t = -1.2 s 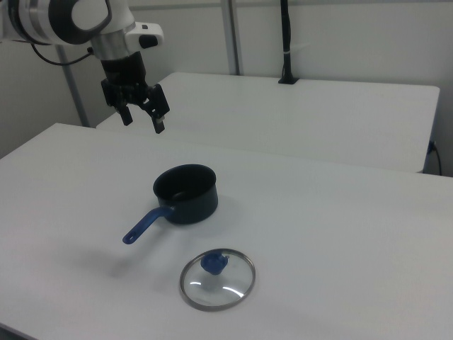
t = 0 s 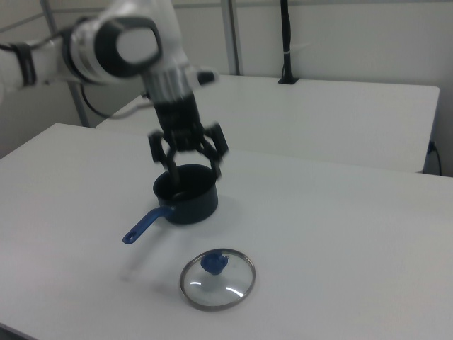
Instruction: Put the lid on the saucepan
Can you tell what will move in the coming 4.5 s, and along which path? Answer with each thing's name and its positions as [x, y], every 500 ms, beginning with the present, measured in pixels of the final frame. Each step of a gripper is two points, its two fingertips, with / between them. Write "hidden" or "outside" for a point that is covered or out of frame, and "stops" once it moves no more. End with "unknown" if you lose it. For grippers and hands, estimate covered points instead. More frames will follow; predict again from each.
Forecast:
glass lid with blue knob: [217, 279] [217, 279] [217, 279] [219, 240] [220, 201] [205, 180] [181, 169] [180, 178] [182, 180] [184, 181]
black robot gripper: [176, 181]/[217, 178] [192, 220]/[224, 224] [209, 258]/[231, 271] [209, 222]/[227, 234] [209, 186]/[223, 195] [195, 166]/[207, 175] [172, 157]/[184, 165] [171, 167]/[183, 175] [170, 142]/[182, 153] [169, 115]/[181, 130]

